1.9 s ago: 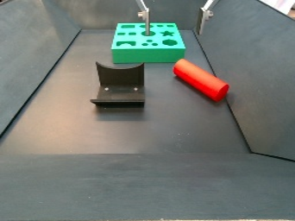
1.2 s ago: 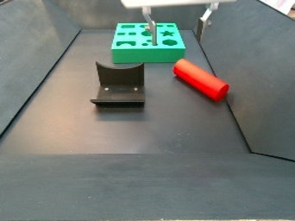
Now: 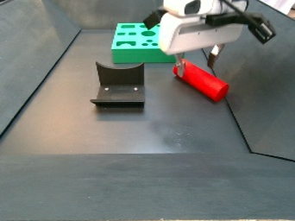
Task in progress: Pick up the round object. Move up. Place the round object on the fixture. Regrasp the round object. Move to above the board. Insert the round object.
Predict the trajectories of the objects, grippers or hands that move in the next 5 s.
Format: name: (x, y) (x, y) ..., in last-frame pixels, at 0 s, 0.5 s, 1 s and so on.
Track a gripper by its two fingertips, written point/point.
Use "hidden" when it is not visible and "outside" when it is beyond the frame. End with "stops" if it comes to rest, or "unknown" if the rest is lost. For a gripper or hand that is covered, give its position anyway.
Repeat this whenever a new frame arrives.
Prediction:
red cylinder: (201, 80) (201, 80) (198, 80) (197, 80) (197, 76) (199, 66) (204, 48) (208, 28) (209, 16) (195, 25) (176, 32)
gripper: (182, 75)/(207, 68) (182, 86)/(207, 78) (189, 85)/(200, 82) (187, 83)/(198, 80) (187, 83)/(198, 80) (189, 71)/(201, 68) (191, 54)/(204, 52) (196, 34)/(209, 32) (195, 24)/(210, 23) (181, 31)/(198, 32) (162, 38)/(180, 39)

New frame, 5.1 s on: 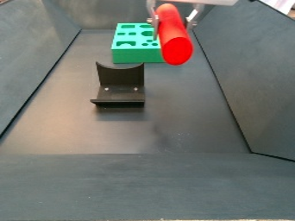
red cylinder: (173, 33) (154, 25) (142, 20) (130, 20) (119, 26) (121, 50) (120, 60) (119, 67) stops
gripper: (160, 38)/(178, 40) (143, 29)/(161, 31) (131, 22)/(149, 23) (120, 19)/(138, 20) (110, 23)/(128, 24) (112, 51)/(128, 50) (112, 69)/(126, 69) (105, 69)/(132, 69) (98, 52)/(133, 52) (94, 27)/(132, 27) outside

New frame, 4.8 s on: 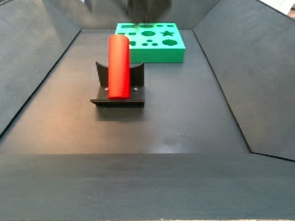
red cylinder: (119, 67) (119, 67) (119, 67) (119, 67) (119, 67) (119, 67) (119, 67) (119, 67) (119, 67) (119, 66) (119, 50)
gripper: (92, 10)/(130, 8) outside outside outside outside outside outside (98, 10)/(136, 8) (101, 39)/(136, 36) (110, 58)/(130, 57) (112, 42)/(128, 42)

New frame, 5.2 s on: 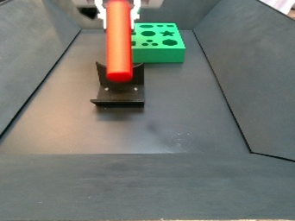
red cylinder: (119, 41) (118, 9) (116, 0) (145, 0) hidden hidden (161, 0) (152, 1) (148, 4) (147, 10) (147, 16)
gripper: (112, 32)/(129, 32) outside outside outside outside outside outside outside outside outside (141, 1)/(152, 0)

